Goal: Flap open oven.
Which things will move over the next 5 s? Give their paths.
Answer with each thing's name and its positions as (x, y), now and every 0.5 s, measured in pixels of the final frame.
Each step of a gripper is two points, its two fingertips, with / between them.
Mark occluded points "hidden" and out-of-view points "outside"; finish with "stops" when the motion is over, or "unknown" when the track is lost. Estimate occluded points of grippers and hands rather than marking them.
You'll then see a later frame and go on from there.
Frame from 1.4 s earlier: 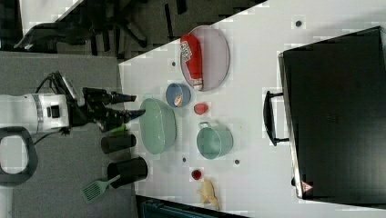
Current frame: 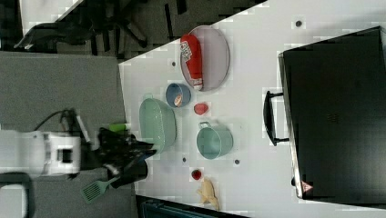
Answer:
black robot gripper: (153, 145)/(156, 152) (197, 129)/(201, 134) (238, 122)/(242, 126) (278, 123)/(280, 125) (283, 121)/(285, 123) (285, 120)/(286, 122) (273, 119)/(273, 121) (263, 117)/(263, 120) (259, 116)/(259, 118) (254, 114)/(254, 116) (210, 107)/(213, 110)

